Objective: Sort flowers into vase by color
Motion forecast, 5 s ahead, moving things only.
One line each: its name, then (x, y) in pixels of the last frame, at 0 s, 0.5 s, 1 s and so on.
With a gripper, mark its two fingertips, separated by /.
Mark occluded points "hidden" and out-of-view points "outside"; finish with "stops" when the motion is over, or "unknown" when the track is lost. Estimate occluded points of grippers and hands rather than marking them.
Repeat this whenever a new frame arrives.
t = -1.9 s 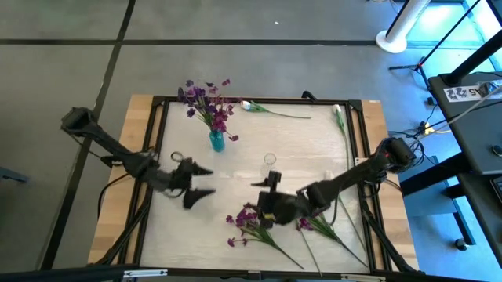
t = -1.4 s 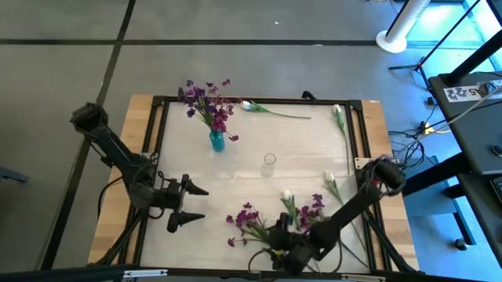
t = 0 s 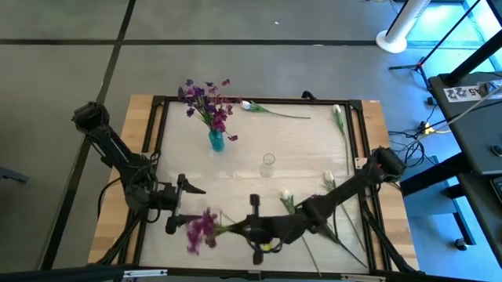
magenta flower bunch: (220, 231) (214, 215) (214, 195) (216, 187) (215, 181) (211, 179) (212, 178) (214, 178) (214, 171) (215, 153) (215, 135)
robot's left gripper: (206, 194)/(202, 217) (206, 204)/(199, 227) (217, 189)/(215, 212) (228, 179)/(224, 202) (228, 181)/(227, 192) (226, 184)/(226, 184) (218, 187)/(218, 187) (217, 189)/(217, 189) (210, 189)/(210, 197) (201, 162)/(204, 168) (206, 151)/(210, 159)
robot's right gripper: (226, 227)/(226, 226) (215, 209)/(215, 208) (216, 193)/(216, 193) (216, 188)/(216, 188) (214, 180)/(214, 179) (212, 180)/(212, 175) (213, 188)/(214, 173) (214, 182)/(215, 176) (215, 172)/(216, 172) (216, 130)/(216, 130) (215, 124)/(215, 124)

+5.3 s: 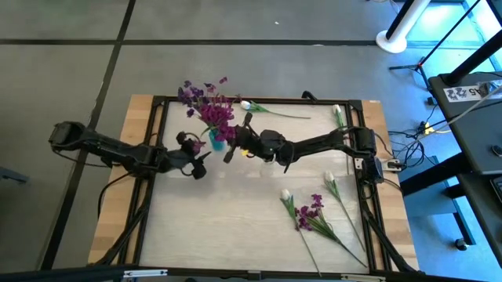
magenta flower bunch: (216, 124) (217, 122) (216, 121) (215, 120) (214, 119) (212, 113) (211, 111) (211, 113) (210, 116) (210, 118) (213, 120)
dark purple and magenta flower bunch: (207, 108) (204, 105) (204, 103) (204, 100) (204, 98) (205, 98) (207, 96) (211, 96) (215, 98) (220, 101) (220, 101)
teal glass vase: (217, 140) (214, 137) (212, 135) (211, 133) (210, 130) (213, 131) (213, 129) (214, 130) (218, 134) (221, 137) (222, 138)
robot's left gripper: (206, 144)/(211, 152) (207, 136)/(210, 144) (200, 127)/(205, 135) (198, 126)/(203, 133) (194, 120)/(199, 127) (197, 115)/(203, 123) (197, 105)/(203, 112) (207, 111)/(211, 119) (214, 120)/(217, 128) (216, 123)/(218, 131) (212, 124)/(214, 133)
robot's right gripper: (215, 125)/(215, 125) (217, 124)/(217, 124) (216, 127)/(216, 127) (216, 128)/(216, 128) (214, 122)/(214, 122) (213, 115)/(213, 115) (214, 117)/(214, 117) (215, 120)/(215, 120) (219, 117)/(219, 117) (219, 127)/(219, 127) (218, 132)/(222, 127)

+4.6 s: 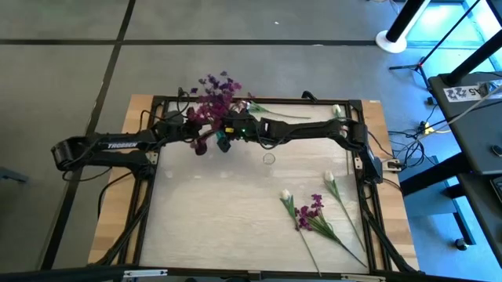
magenta flower bunch: (209, 119) (213, 120) (217, 121) stops
magenta flower bunch: (322, 226) (322, 226) (322, 226) (322, 226) (322, 226) (322, 226) (318, 219) (307, 195) (294, 139) (279, 87) (262, 84)
white tulip: (298, 223) (298, 223) (298, 223) (298, 223) (298, 223) (299, 223) (294, 224) (285, 226) stops
robot's left gripper: (215, 123)/(218, 132) (211, 126)/(214, 135) (213, 133)/(215, 142) (213, 160)/(213, 170) (206, 183)/(202, 193) (206, 185)/(201, 195) (205, 177)/(201, 189) (207, 171)/(205, 183) (206, 155)/(208, 165) (202, 142)/(207, 150) (205, 148)/(208, 156)
robot's right gripper: (219, 128)/(219, 128) (218, 132)/(222, 126) (222, 133)/(227, 124) (241, 155)/(244, 143) (306, 204)/(312, 194) (320, 231)/(327, 220) (324, 231)/(329, 224) (302, 198)/(302, 197) (284, 135)/(284, 135) (267, 86)/(267, 86) (258, 78)/(258, 78)

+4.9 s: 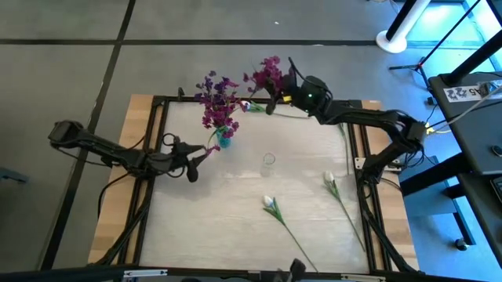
magenta flower bunch: (220, 121) (220, 121) (218, 123) (211, 128) stops
magenta flower bunch: (264, 83) (254, 89) (243, 105) (243, 107) (249, 105) (246, 110) (242, 114) (241, 116) (242, 115) (246, 112) (246, 110)
dark purple and magenta flower bunch: (220, 102) (220, 102) (220, 103) (219, 109) (219, 110) (221, 110) (222, 110) stops
robot's left gripper: (204, 147)/(209, 154) (205, 148)/(209, 155) (206, 142)/(211, 148) (206, 141)/(211, 148) (205, 138)/(210, 145) (208, 137)/(212, 145) (210, 132)/(213, 141) (213, 132)/(215, 141) (214, 134)/(215, 143) (220, 135)/(221, 143) (221, 136)/(222, 145)
robot's right gripper: (259, 79)/(259, 79) (248, 84)/(248, 84) (236, 108)/(237, 108) (236, 113)/(236, 113) (243, 107)/(243, 107) (240, 115)/(240, 114) (237, 118)/(237, 117) (237, 118)/(237, 118) (236, 119)/(236, 119) (237, 116)/(237, 116) (240, 111)/(240, 111)

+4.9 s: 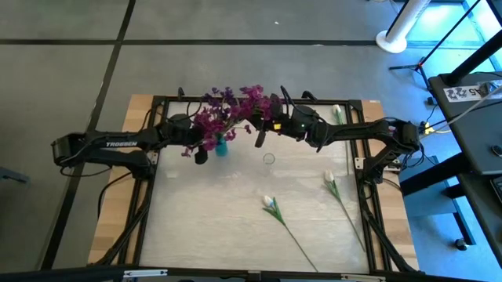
magenta flower bunch: (209, 130) (209, 130) (209, 130) (208, 130) (210, 137) (210, 137) (205, 135) (199, 135) stops
magenta flower bunch: (246, 110) (244, 110) (242, 113) (232, 119) (225, 130) (221, 131) (217, 129) stops
dark purple and magenta flower bunch: (224, 112) (224, 112) (223, 111) (218, 112) (215, 125) (214, 127) (211, 125) stops
teal glass vase: (221, 146) (221, 146) (221, 146) (215, 146) (201, 145) (201, 144) (205, 147) (206, 149) stops
robot's left gripper: (220, 136)/(221, 145) (221, 135)/(222, 144) (221, 134)/(222, 143) (222, 135)/(223, 144) (222, 133)/(223, 142) (222, 131)/(224, 141) (223, 128)/(224, 135) (217, 131)/(218, 138) (216, 132)/(218, 143) (209, 131)/(211, 142) (206, 138)/(209, 148)
robot's right gripper: (240, 111)/(240, 110) (239, 112)/(239, 112) (235, 118)/(235, 118) (223, 125)/(224, 124) (220, 131)/(220, 131) (215, 136)/(215, 136) (211, 130)/(211, 130) (210, 136)/(210, 134) (209, 140)/(210, 133) (207, 135)/(207, 134) (210, 138)/(210, 136)

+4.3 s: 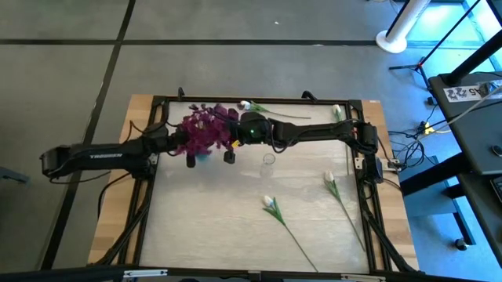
white tulip: (268, 110) (268, 110) (268, 110) (268, 110) (268, 110) (268, 110) (268, 113) (267, 114) (267, 112) (265, 98) (267, 104)
robot's left gripper: (212, 132)/(214, 143) (207, 136)/(209, 146) (206, 138)/(209, 148) (200, 134)/(205, 143) (189, 133)/(194, 141) (181, 137)/(185, 146) (190, 145)/(192, 156) stops
robot's right gripper: (209, 136)/(209, 135) (209, 137)/(209, 135) (213, 142)/(213, 135) (233, 145)/(233, 130) (251, 139)/(252, 125) (272, 105)/(277, 95) (270, 114)/(272, 109) (265, 113)/(267, 108) (263, 117)/(264, 114) (259, 100)/(259, 100) (265, 96)/(265, 96)

